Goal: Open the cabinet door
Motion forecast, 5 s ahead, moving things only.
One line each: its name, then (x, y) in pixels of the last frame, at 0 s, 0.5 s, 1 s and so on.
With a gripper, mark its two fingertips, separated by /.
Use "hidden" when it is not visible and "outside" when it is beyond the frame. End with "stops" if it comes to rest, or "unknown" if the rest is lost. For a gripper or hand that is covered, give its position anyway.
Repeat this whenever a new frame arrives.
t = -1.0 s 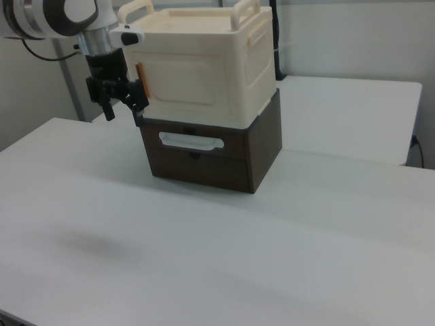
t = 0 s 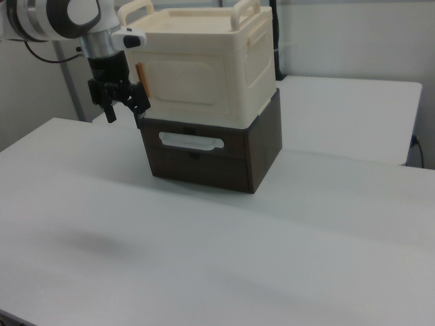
cream cabinet door with orange handle: (181, 84) (181, 84) (181, 84) (181, 84) (181, 84) (181, 84) (181, 84) (181, 84) (180, 86) (178, 89) (176, 93)
gripper: (142, 127)/(115, 122) (153, 115)/(124, 112) (153, 96)/(124, 94) (155, 80)/(127, 79) (155, 78)/(131, 77) (150, 75)/(126, 74) (149, 74)/(130, 73) (148, 74)/(139, 74) (143, 80)/(138, 80) (138, 92)/(130, 92) (125, 95)/(97, 95)

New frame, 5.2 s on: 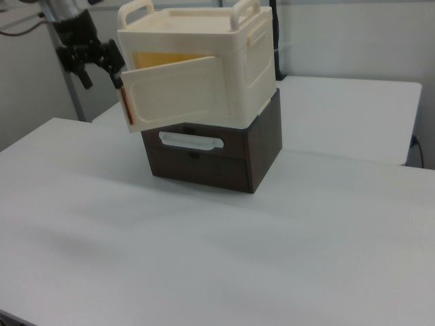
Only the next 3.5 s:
cream cabinet door with orange handle: (175, 94) (175, 96) (176, 98) (179, 101) (192, 105) (204, 110) stops
gripper: (120, 86)/(91, 86) (117, 60)/(89, 61) (127, 69)/(99, 69) (155, 83)/(126, 83) (160, 98)/(129, 98) (155, 120)/(124, 119) (150, 128)/(119, 127) (148, 136)/(119, 133)

